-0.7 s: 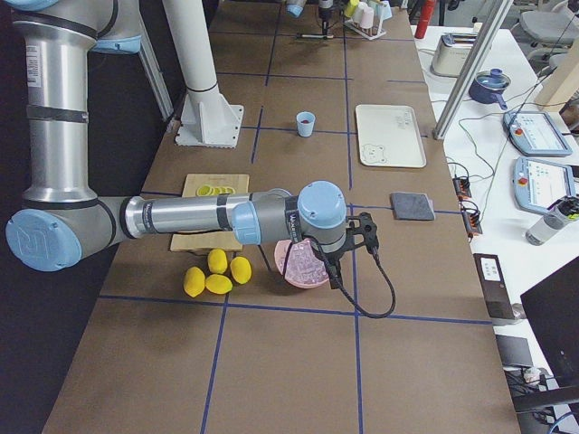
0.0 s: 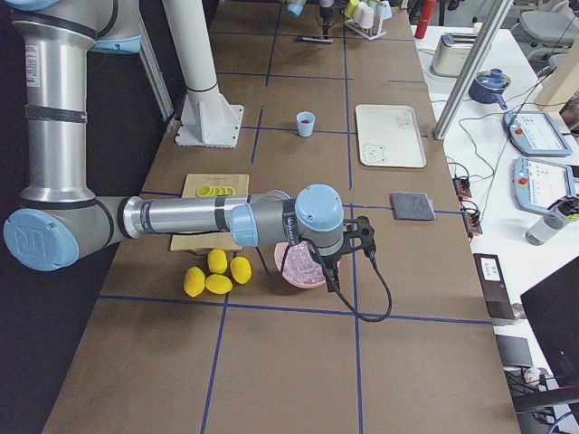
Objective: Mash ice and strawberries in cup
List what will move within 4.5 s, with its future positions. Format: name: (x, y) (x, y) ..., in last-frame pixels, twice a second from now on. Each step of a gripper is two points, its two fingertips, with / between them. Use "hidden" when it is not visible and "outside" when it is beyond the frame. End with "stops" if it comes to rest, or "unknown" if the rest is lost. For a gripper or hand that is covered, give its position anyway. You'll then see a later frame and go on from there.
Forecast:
robot's left gripper: (327, 28)/(326, 39) (330, 14)/(326, 24) outside/(325, 4) outside stops
robot's right gripper: (326, 251)/(333, 283) (324, 254)/(330, 286) (323, 256)/(329, 289) (323, 261)/(328, 294) (320, 270)/(324, 303) (320, 271)/(323, 304) (323, 269)/(327, 302) (328, 267)/(332, 301) stops

